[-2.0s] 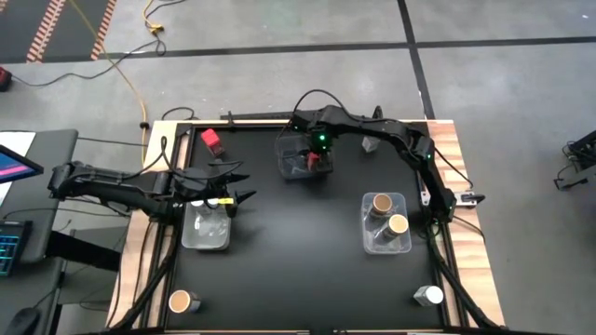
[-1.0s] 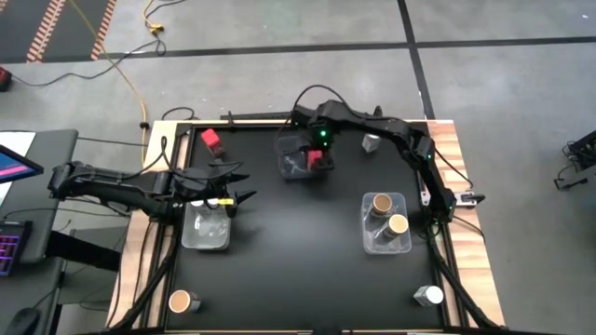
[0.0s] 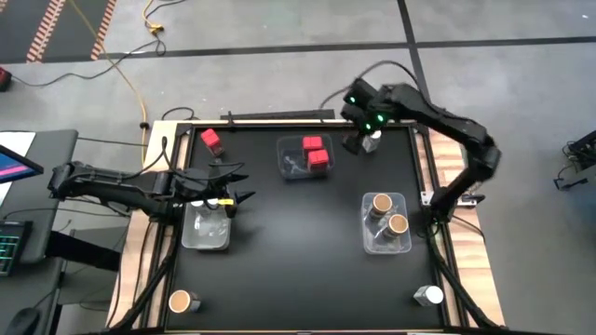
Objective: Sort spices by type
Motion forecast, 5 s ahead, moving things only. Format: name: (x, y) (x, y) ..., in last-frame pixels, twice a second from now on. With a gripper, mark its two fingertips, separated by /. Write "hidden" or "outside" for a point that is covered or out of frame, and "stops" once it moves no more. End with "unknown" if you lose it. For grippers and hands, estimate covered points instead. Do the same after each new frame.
robot's left gripper: (250, 176)/(255, 191) (248, 167)/(255, 181) (238, 146)/(248, 157) (223, 135)/(235, 146) (211, 135)/(223, 147) (200, 137)/(213, 146) (199, 136)/(215, 135) (201, 136)/(216, 130) (202, 142)/(216, 135) stops
robot's right gripper: (344, 145)/(356, 129) (367, 159)/(383, 148) (377, 164)/(394, 153) (373, 161)/(389, 149) stops

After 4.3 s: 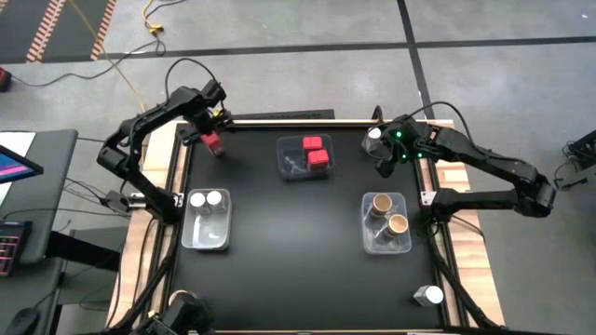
red-capped spice jar: (213, 143) (214, 143) (214, 143) (214, 143) (215, 143) (216, 143) (219, 144) (231, 140) (255, 127) (279, 114) (285, 124)
robot's left gripper: (204, 139)/(218, 133) (203, 140)/(217, 133) (202, 141)/(219, 132) (203, 142)/(219, 134) (205, 144)/(222, 136) (208, 143)/(221, 137) (212, 144)/(224, 141) (224, 148)/(234, 151) (245, 137)/(252, 146) (275, 105)/(279, 116) (290, 127)/(292, 139)

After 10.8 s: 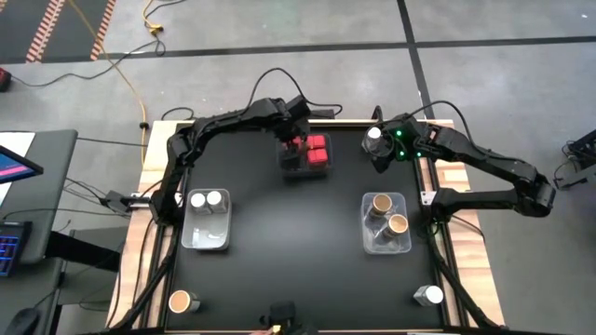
robot's left gripper: (292, 135)/(295, 149) (285, 137)/(289, 150) (296, 142)/(300, 157) (280, 167)/(288, 180) (263, 174)/(270, 189) (243, 190)/(248, 207) (240, 195)/(244, 211) stops
robot's right gripper: (369, 157)/(385, 146) (369, 157)/(385, 146) (370, 158)/(385, 147) (375, 164)/(390, 151) (369, 166)/(385, 154) (352, 194)/(371, 180) (365, 223)/(387, 210) (387, 254)/(405, 236) (416, 282)/(431, 261) (424, 296)/(437, 275) (427, 306)/(439, 284)

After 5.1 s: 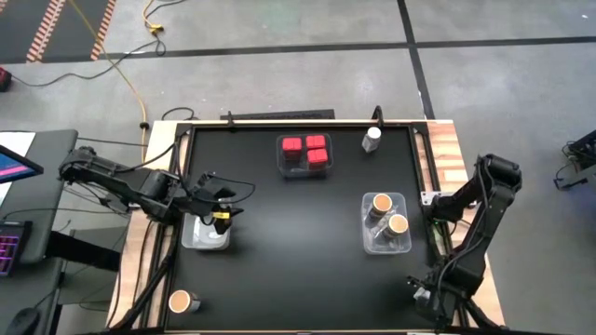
white-capped spice jar: (428, 296) (427, 296) (402, 285) (377, 275) (352, 260) (328, 241) (304, 222) stops
robot's left gripper: (237, 195)/(243, 210) (237, 195)/(243, 209) (237, 194)/(243, 210) (238, 193)/(241, 210) (238, 192)/(241, 210) (237, 192)/(240, 210) (237, 192)/(239, 210) (237, 192)/(239, 210) (237, 192)/(239, 210) (237, 192)/(240, 210) (259, 205)/(259, 223)
robot's right gripper: (427, 307)/(439, 285) (429, 305)/(438, 290) (422, 307)/(430, 294) (391, 289)/(401, 279) (337, 254)/(346, 243) (312, 227)/(319, 215) (303, 228)/(311, 216) (301, 228)/(310, 217) (298, 230)/(308, 216) (303, 216)/(314, 198) (325, 230)/(331, 208)

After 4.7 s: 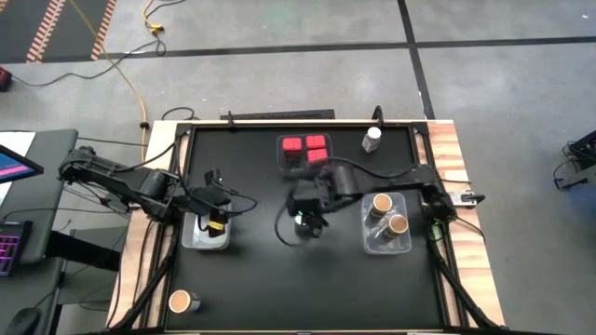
white-capped spice jar: (303, 223) (303, 223) (303, 223) (303, 223) (303, 223) (303, 223) (303, 223) (303, 223) (303, 223) (300, 222) (289, 217)
robot's left gripper: (240, 195)/(242, 213) (271, 204)/(271, 222) (300, 203)/(295, 220) (310, 216)/(300, 231) (306, 217)/(297, 231) (304, 219)/(298, 234) (305, 218)/(299, 233) (306, 216)/(300, 231) (306, 217)/(301, 230) (300, 218)/(297, 229) (273, 205)/(271, 217)
robot's right gripper: (309, 216)/(317, 195) (334, 232)/(341, 210) (359, 230)/(364, 212) (365, 229)/(370, 210) (365, 227)/(369, 209) (365, 227)/(370, 209) (365, 226)/(370, 208) (365, 226)/(370, 208) (365, 226)/(370, 208) (365, 225)/(370, 207) (360, 222)/(365, 204)

